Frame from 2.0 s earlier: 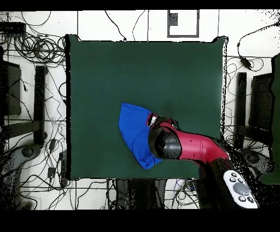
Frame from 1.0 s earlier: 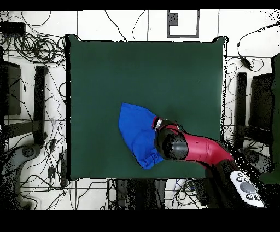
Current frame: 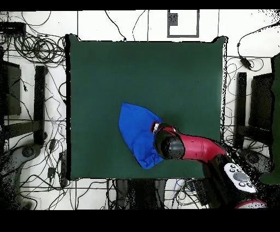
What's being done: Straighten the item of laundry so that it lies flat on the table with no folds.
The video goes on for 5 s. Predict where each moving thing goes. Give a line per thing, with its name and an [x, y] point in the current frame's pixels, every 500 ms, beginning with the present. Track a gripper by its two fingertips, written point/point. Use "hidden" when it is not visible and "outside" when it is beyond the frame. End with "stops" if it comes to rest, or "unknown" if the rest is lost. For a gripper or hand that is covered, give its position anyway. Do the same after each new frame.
gripper: [158, 122]/[166, 124] [156, 123]/[164, 125] [155, 121]/[163, 124] [156, 121]/[163, 123] [156, 120]/[163, 122] [160, 120]/[160, 120] [161, 119]/[161, 119] [165, 117]/[165, 117] [172, 113]/[172, 113] [172, 108]/[172, 108] [177, 106]/[177, 106]

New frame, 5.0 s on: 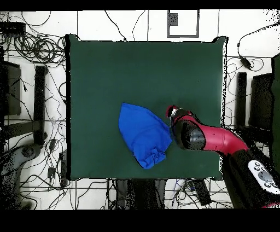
gripper: [177, 106]/[177, 106] [183, 110]/[183, 110] [179, 112]/[184, 113] [177, 112]/[185, 114] [176, 111]/[184, 113] [171, 112]/[179, 114] [169, 115]/[177, 116] [168, 121]/[176, 121] [165, 128]/[173, 126] [162, 131]/[169, 127] [155, 133]/[162, 130]

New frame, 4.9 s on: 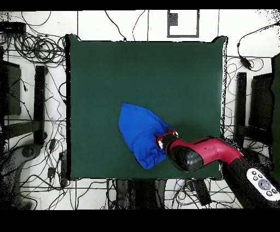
blue cloth garment: [144, 134] [144, 134] [143, 134] [143, 134] [143, 134] [144, 134] [146, 133] [152, 132] [156, 130] [158, 129] [164, 124]
gripper: [156, 133]/[163, 129] [151, 134]/[157, 130] [150, 134]/[157, 130] [155, 131]/[155, 131] [155, 130]/[155, 130] [155, 130]/[155, 130] [159, 127]/[159, 127] [168, 125]/[168, 125] [173, 122]/[173, 122] [174, 122]/[174, 122] [180, 119]/[180, 119]

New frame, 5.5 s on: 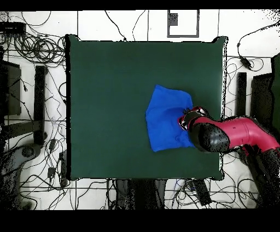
blue cloth garment: [171, 119] [175, 109] [178, 101] [179, 92] [181, 84] stops
gripper: [185, 111]/[185, 111] [188, 97]/[188, 97] [187, 84]/[187, 84] [187, 73]/[187, 73] [190, 65]/[190, 65] [189, 64]/[189, 64] [189, 64]/[189, 64] [185, 67]/[191, 60] [182, 67]/[188, 60] [183, 67]/[189, 59] [193, 64]/[199, 56]

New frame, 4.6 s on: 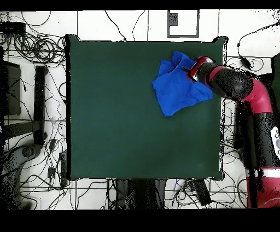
gripper: [184, 66]/[190, 59] [194, 64]/[200, 56] [201, 66]/[208, 58] [199, 71]/[206, 63] [195, 75]/[201, 67] [191, 77]/[197, 69] [189, 77]/[196, 69] [188, 79]/[194, 72] [183, 90]/[190, 83] [178, 95]/[186, 90] [180, 97]/[188, 93]

